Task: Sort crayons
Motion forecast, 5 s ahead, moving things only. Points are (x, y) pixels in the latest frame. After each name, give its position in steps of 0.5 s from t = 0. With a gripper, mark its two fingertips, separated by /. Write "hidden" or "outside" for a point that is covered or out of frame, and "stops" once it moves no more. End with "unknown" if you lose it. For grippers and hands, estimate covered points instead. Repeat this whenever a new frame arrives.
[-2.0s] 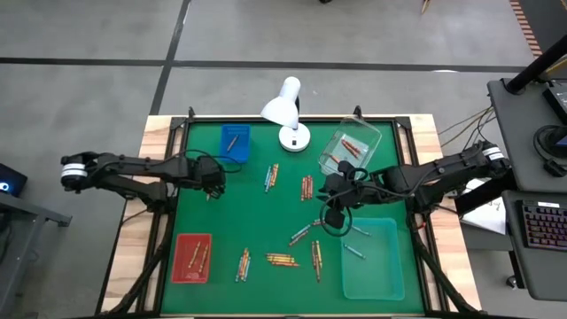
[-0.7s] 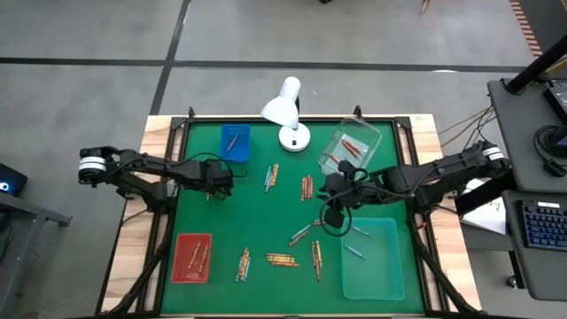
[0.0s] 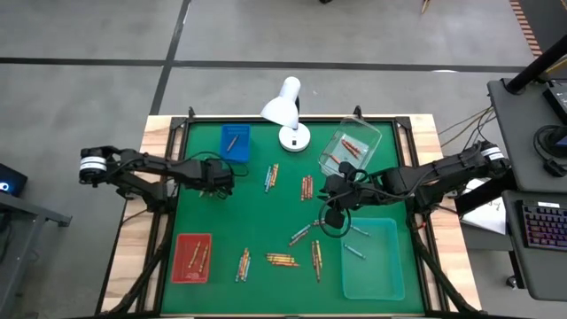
yellow crayon: (206, 186) hidden hidden hidden hidden hidden (192, 254) stops
robot's left gripper: (210, 180)/(210, 180) (220, 170)/(220, 171) (231, 209)/(231, 209) (206, 251)/(206, 251) (193, 253)/(194, 253) (192, 250)/(194, 251) (214, 235)/(216, 236) (215, 195)/(216, 197) (210, 178)/(213, 180) (210, 178)/(216, 182) (211, 181)/(217, 185)
robot's right gripper: (318, 197)/(320, 192) (319, 197)/(320, 193) (319, 197)/(320, 193) (317, 199)/(318, 194) (315, 205)/(316, 200) stops

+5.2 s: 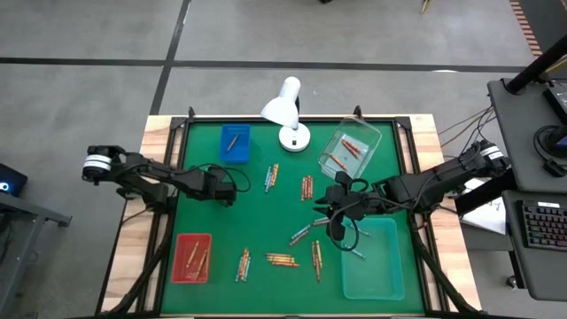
red-orange crayon: hidden hidden (248, 183) (259, 189) (279, 200) (288, 201) (297, 202) (302, 202) (301, 200) hidden hidden
robot's left gripper: (211, 181)/(216, 185) (214, 184)/(215, 184) (228, 183)/(228, 183) (263, 189)/(263, 189) (281, 201)/(281, 201) (291, 204)/(291, 204) (300, 207)/(300, 207) (301, 206)/(301, 206) (301, 204)/(301, 207) (279, 183)/(283, 192) (261, 181)/(263, 189)
robot's right gripper: (314, 208)/(315, 204) (314, 208)/(315, 204) (311, 209)/(312, 205) (301, 209)/(301, 204) (299, 207)/(300, 201) (299, 204)/(299, 199) (299, 206)/(299, 196) (299, 203)/(299, 199) (299, 201)/(299, 201) (300, 178)/(300, 177) (336, 144)/(336, 144)

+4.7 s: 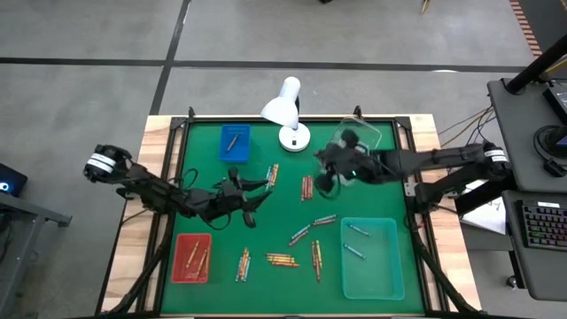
robot's left gripper: (268, 181)/(271, 190) (261, 182)/(263, 189) (261, 182)/(264, 190) (261, 182)/(264, 190) (265, 185)/(267, 192) (263, 204)/(266, 211) (274, 222)/(277, 231) (286, 239)/(288, 248) (284, 255)/(283, 265) (279, 250)/(279, 259) (276, 246)/(276, 254)
robot's right gripper: (316, 152)/(316, 152) (340, 150)/(341, 149) (344, 146)/(344, 145) (343, 147)/(346, 144) (341, 144)/(344, 141) (329, 166)/(331, 163) (325, 212)/(325, 208) (323, 243)/(322, 239) (329, 259)/(328, 255) (323, 254)/(323, 250) (306, 238)/(305, 234)

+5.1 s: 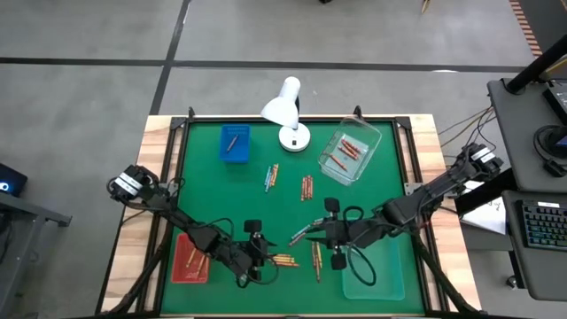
brown crayon: (278, 254) (278, 254) (278, 254) (278, 254) (278, 254) (278, 251) (278, 248) (277, 245) (275, 242) (259, 220) (237, 191)
light blue crayon: (300, 232) (300, 232) (300, 232) (300, 232) (300, 232) (300, 232) (300, 232) (299, 230) (297, 226) (296, 222) (295, 221)
robot's left gripper: (276, 247)/(276, 254) (275, 246)/(275, 253) (276, 244)/(276, 253) (276, 246)/(277, 254) (275, 242)/(276, 251) (277, 240)/(277, 249) (277, 243)/(278, 252) (275, 239)/(276, 248) (275, 241)/(275, 242) (263, 227)/(263, 228) (231, 187)/(231, 187)
robot's right gripper: (306, 238)/(306, 234) (304, 243)/(303, 239) (304, 243)/(303, 239) (303, 242)/(303, 239) (303, 242)/(303, 238) (303, 242)/(303, 238) (303, 242)/(303, 238) (303, 242)/(303, 238) (303, 242)/(303, 238) (303, 242)/(303, 238) (301, 222)/(301, 218)

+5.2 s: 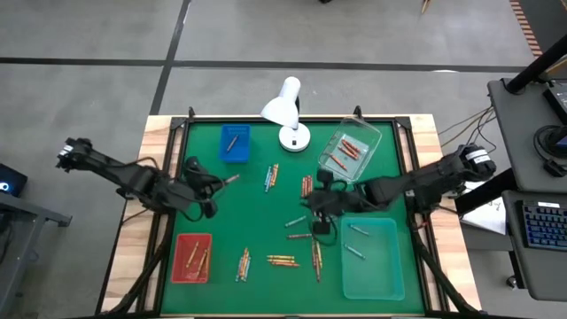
brown crayon: (229, 181) (220, 150) (226, 145) hidden hidden hidden (232, 146) stops
robot's left gripper: (227, 181)/(227, 181) (217, 150)/(217, 150) (225, 146)/(225, 146) (231, 140)/(231, 140) (230, 138)/(232, 140) (229, 142)/(231, 144) (247, 170)/(249, 173) (246, 187)/(247, 191) (244, 180)/(245, 184) stops
robot's right gripper: (300, 202)/(300, 198) (297, 164)/(299, 161) (303, 170)/(305, 167) (307, 174)/(309, 171) (309, 175)/(310, 172) (308, 193)/(309, 191) (307, 215)/(309, 213) (295, 227)/(295, 224) (293, 223)/(292, 216) (295, 224)/(294, 218) (290, 217)/(290, 216)

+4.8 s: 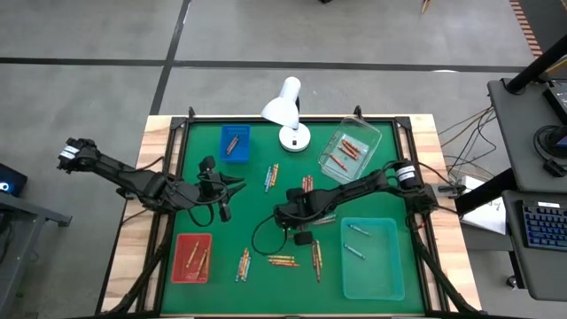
robot's right gripper: (292, 219)/(292, 217) (290, 215)/(290, 215) (291, 211)/(291, 211) (310, 223)/(310, 223) (349, 253)/(349, 253) (366, 252)/(366, 251) (365, 242)/(365, 241) (358, 235)/(358, 235) stops

